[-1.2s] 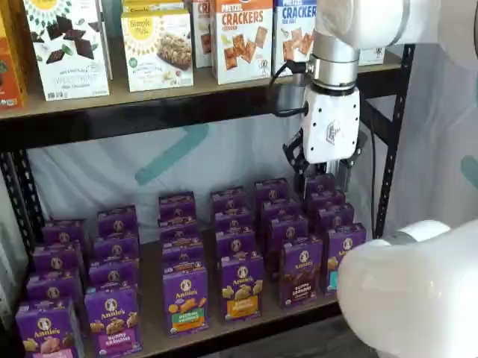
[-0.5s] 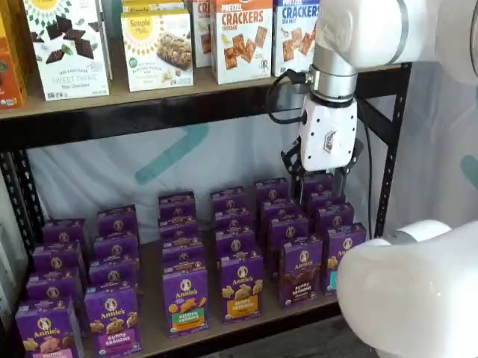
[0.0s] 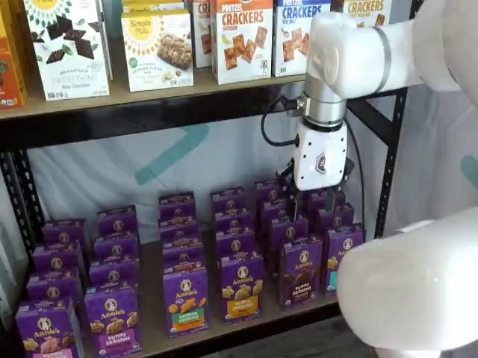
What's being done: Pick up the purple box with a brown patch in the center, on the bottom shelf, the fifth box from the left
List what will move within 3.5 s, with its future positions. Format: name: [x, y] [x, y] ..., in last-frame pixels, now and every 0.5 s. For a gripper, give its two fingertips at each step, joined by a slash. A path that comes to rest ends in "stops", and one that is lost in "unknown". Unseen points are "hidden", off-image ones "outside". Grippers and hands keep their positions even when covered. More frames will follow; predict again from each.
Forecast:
white robot gripper with black fingers: [294, 220]/[332, 213] [292, 226]/[328, 218] [286, 235]/[321, 227] [281, 243]/[314, 236] [279, 249]/[310, 243] [279, 252]/[310, 245] [280, 252]/[309, 245] [282, 249]/[309, 242]

